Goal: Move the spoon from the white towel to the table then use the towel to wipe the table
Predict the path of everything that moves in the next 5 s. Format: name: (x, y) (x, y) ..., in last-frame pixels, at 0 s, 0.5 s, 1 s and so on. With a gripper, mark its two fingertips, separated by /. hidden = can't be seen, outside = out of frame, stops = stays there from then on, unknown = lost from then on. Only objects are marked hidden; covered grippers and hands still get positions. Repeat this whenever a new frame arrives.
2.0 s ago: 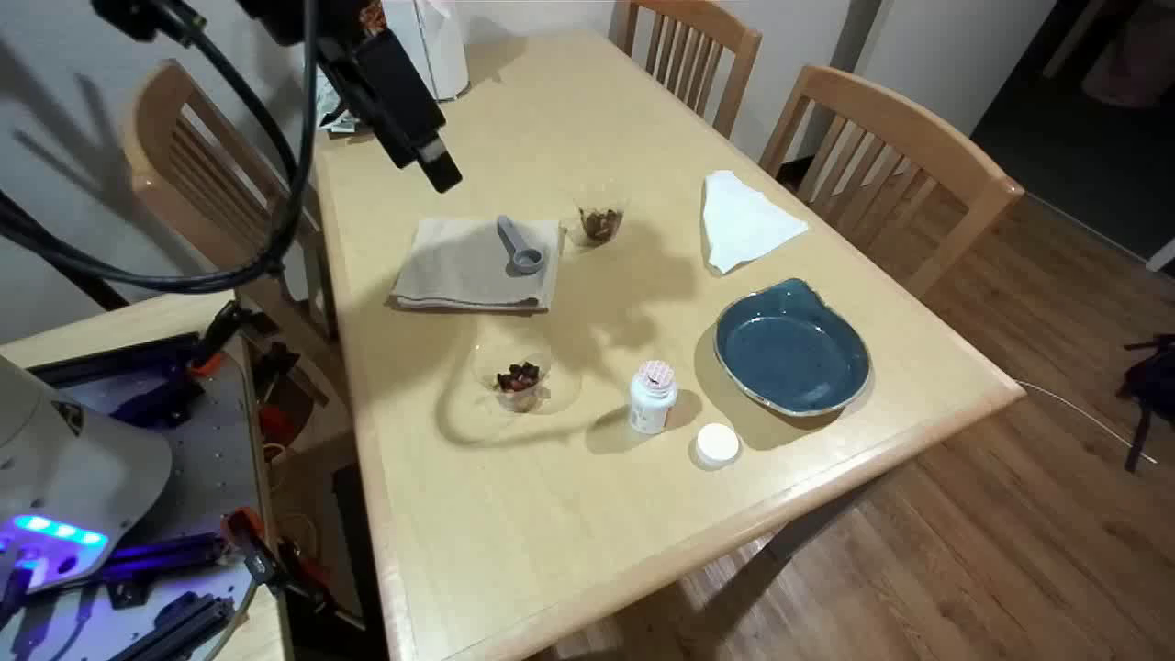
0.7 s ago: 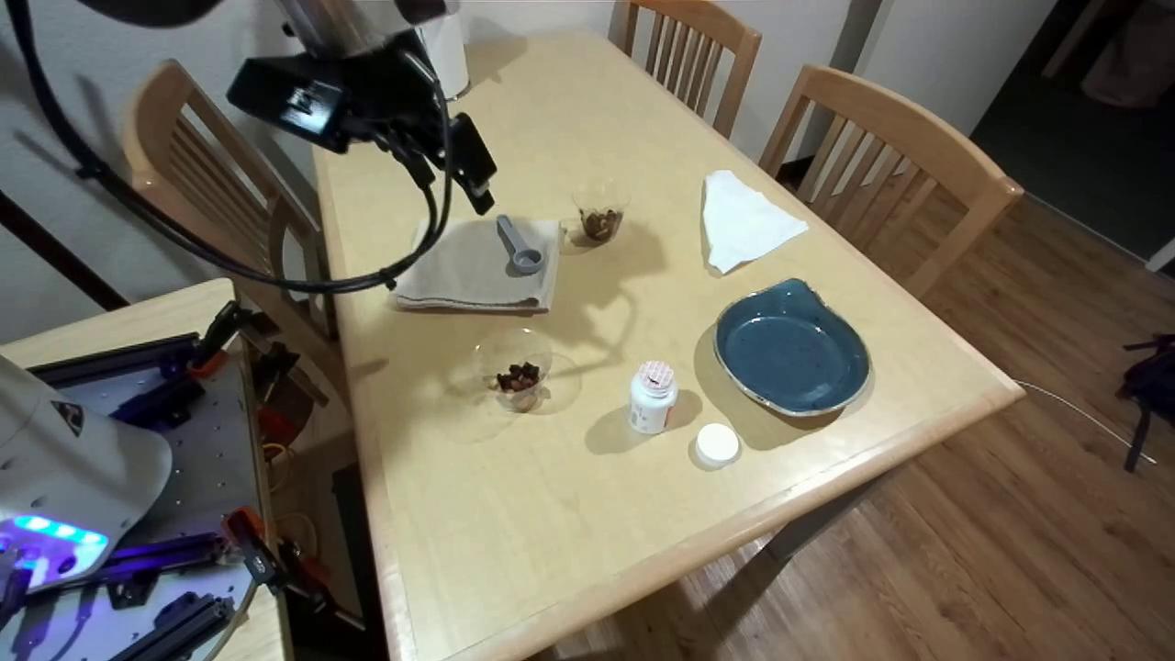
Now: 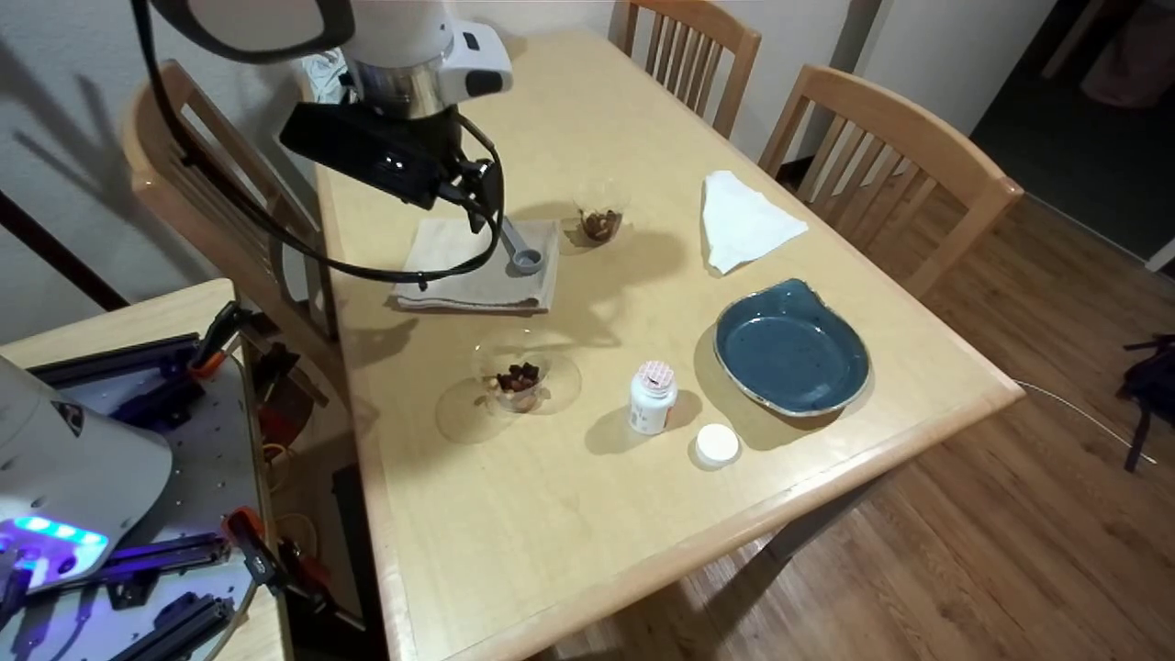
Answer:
gripper: (475, 227)/(412, 200) (461, 213)/(400, 181) (521, 217)/(471, 190) (504, 228)/(450, 202) (479, 234)/(418, 211) (495, 244)/(430, 234) (510, 248)/(445, 249) (520, 224)/(461, 237) (512, 241)/(461, 257) (511, 241)/(479, 252) (523, 222)/(471, 241)

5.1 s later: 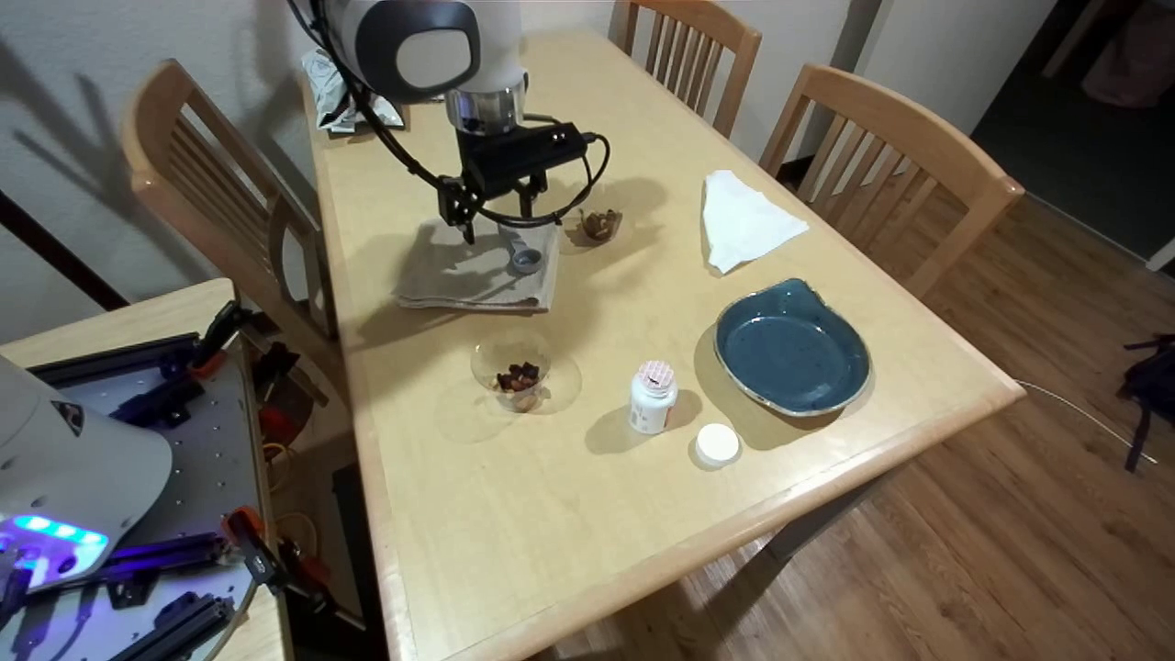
grey measuring spoon: (518, 248) (518, 248) (516, 248) (509, 248) (517, 229) (528, 172) (545, 142) (555, 171) (552, 169) (547, 155) (544, 136)
gripper: (524, 220)/(472, 240) (527, 233)/(474, 252) (524, 246)/(482, 262) (516, 251)/(499, 258) (519, 240)/(508, 245) (533, 178)/(521, 183) (554, 139)/(541, 143) (559, 177)/(547, 180) (564, 194)/(552, 198) (549, 141)/(538, 146) (550, 139)/(538, 144)

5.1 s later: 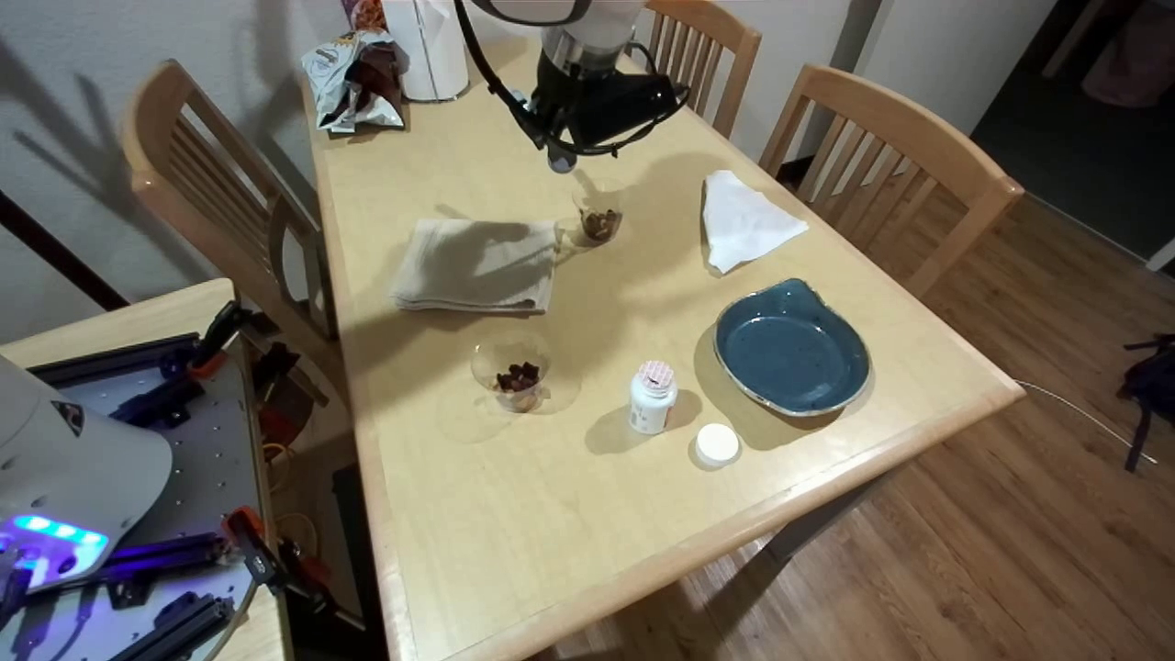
grey measuring spoon: (543, 134) (550, 141) (556, 151) (561, 161) (555, 160) (558, 174) (558, 205) stops
gripper: (550, 140)/(538, 145) (557, 146)/(546, 152) (559, 164)/(548, 170) (570, 173)/(561, 179) (560, 166)/(552, 173) (562, 178)/(554, 185) (579, 173)/(557, 195) (611, 178)/(579, 209) (637, 168)/(603, 198) (649, 148)/(608, 179) (616, 177)/(568, 202)

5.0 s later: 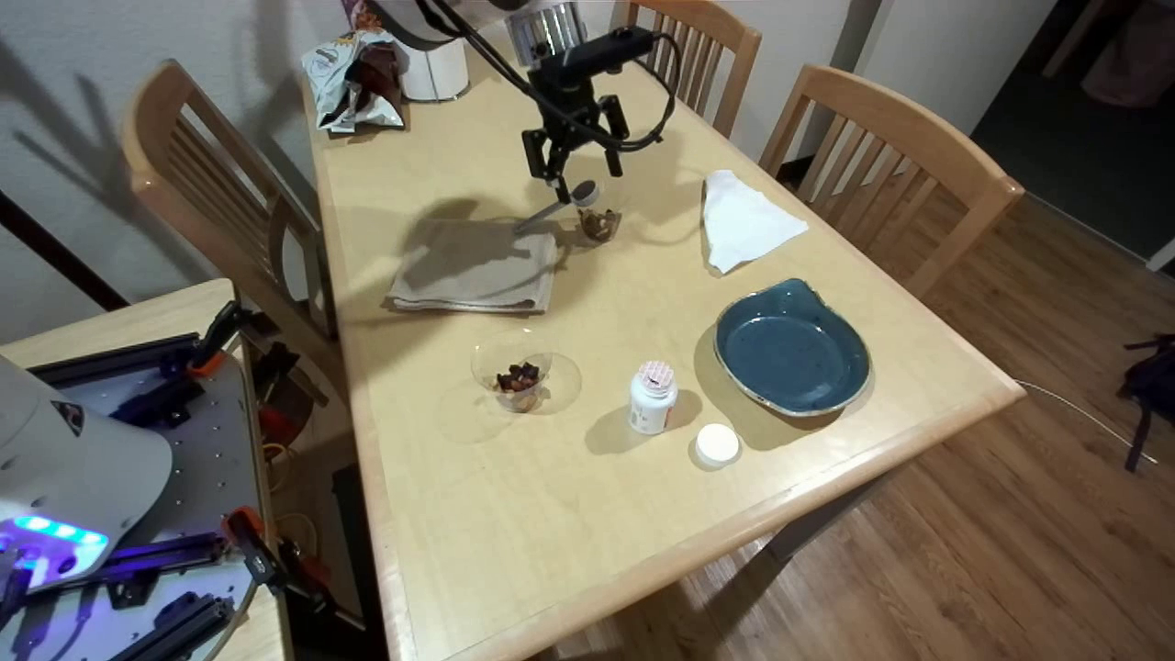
gripper: (616, 177)/(568, 202) (606, 178)/(559, 202) (578, 167)/(542, 193) (521, 179)/(498, 203) (507, 174)/(488, 198) (504, 153)/(484, 179) (476, 186)/(446, 213) (455, 221)/(417, 248) (455, 218)/(417, 245) (471, 217)/(442, 235) (473, 228)/(444, 242)

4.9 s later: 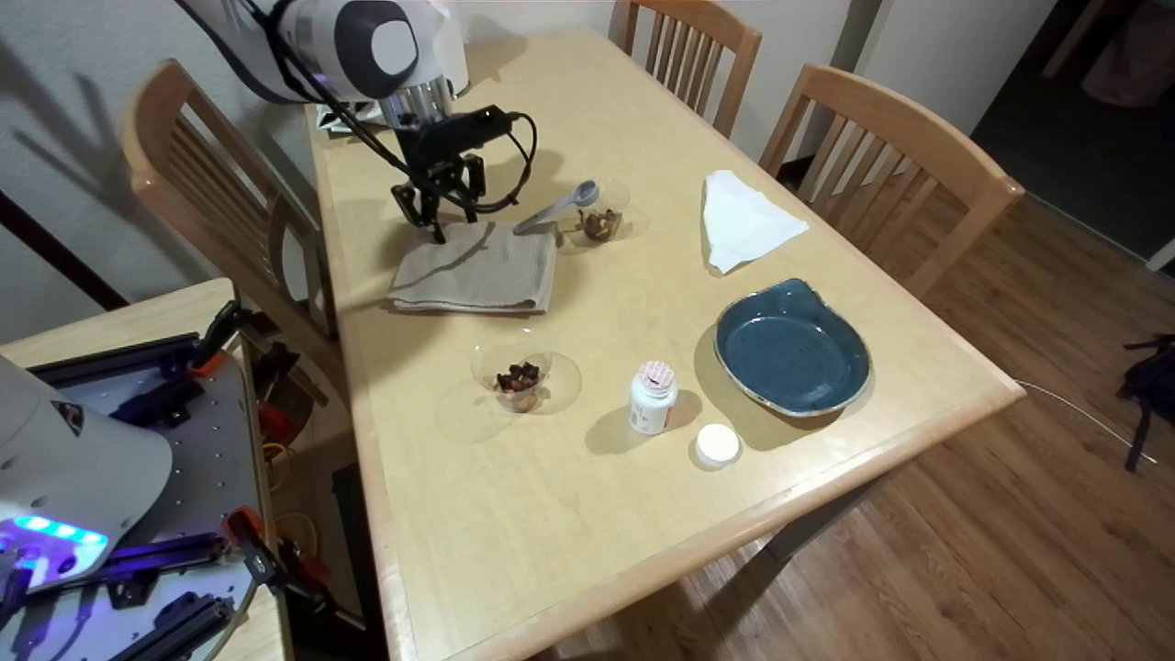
folded off-white towel: (476, 266) (474, 263) (476, 242) (487, 223) (499, 204) (514, 187) (543, 176) (576, 172) (597, 171) (594, 171) (551, 181)
gripper: (473, 226)/(442, 242) (463, 230)/(452, 236) (457, 216)/(452, 220) (461, 193)/(457, 198) (464, 177)/(462, 182) (476, 174)/(475, 179) (503, 164)/(502, 168) (539, 161)/(537, 165) (558, 160)/(557, 165) (557, 162)/(556, 166) (519, 171)/(517, 175)

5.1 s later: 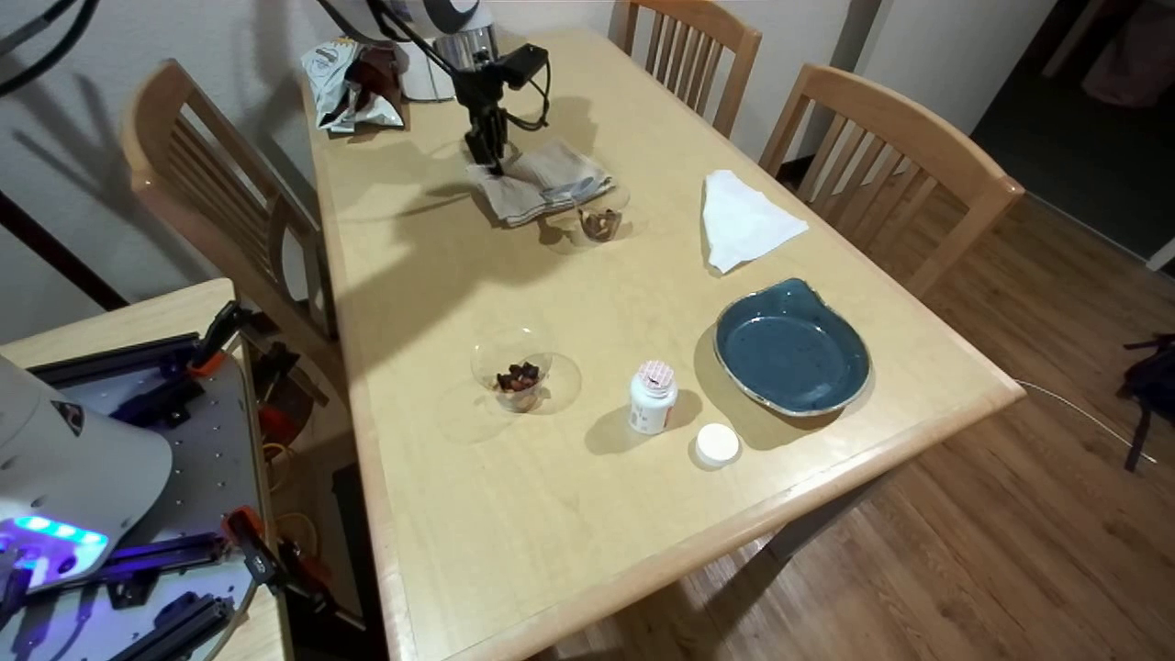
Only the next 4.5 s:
grey measuring spoon: (567, 191) (566, 192) (566, 193) (566, 193) (566, 193) (575, 192) (591, 191) stops
folded off-white towel: (540, 184) (453, 208) (411, 221) (437, 217) (482, 207) (532, 195) (563, 191) (553, 195) (515, 212) (452, 240)
gripper: (499, 174)/(496, 178) (403, 200)/(399, 202) (361, 215)/(356, 216) (385, 208)/(381, 210) (448, 192)/(445, 195) (500, 181)/(498, 185) (525, 175)/(523, 180) (520, 180)/(518, 185) (477, 202)/(473, 206) (412, 226)/(406, 228)

